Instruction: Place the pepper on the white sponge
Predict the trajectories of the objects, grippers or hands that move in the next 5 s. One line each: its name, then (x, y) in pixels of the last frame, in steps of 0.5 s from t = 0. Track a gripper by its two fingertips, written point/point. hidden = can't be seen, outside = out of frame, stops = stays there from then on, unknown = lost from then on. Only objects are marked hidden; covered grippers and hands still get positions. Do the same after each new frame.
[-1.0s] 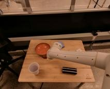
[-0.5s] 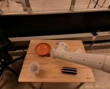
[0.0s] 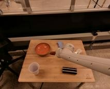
dark red pepper: (53, 53) (54, 53) (55, 52) (54, 50) (53, 47) (52, 45) (53, 43) (55, 43) (57, 42) (57, 42) (57, 42)
robot's right gripper: (56, 54)/(56, 53) (57, 53)/(57, 53) (57, 52)/(57, 52) (56, 50)/(56, 50) (55, 48)/(55, 47) (55, 46)/(55, 45) (56, 44)/(56, 43) (57, 43)/(57, 42) (59, 42)/(59, 42) stops

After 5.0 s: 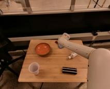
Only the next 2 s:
robot's right gripper: (60, 43)/(60, 42) (60, 43)/(60, 42) (61, 43)/(61, 43) (61, 45)/(61, 42) (61, 48)/(61, 39)

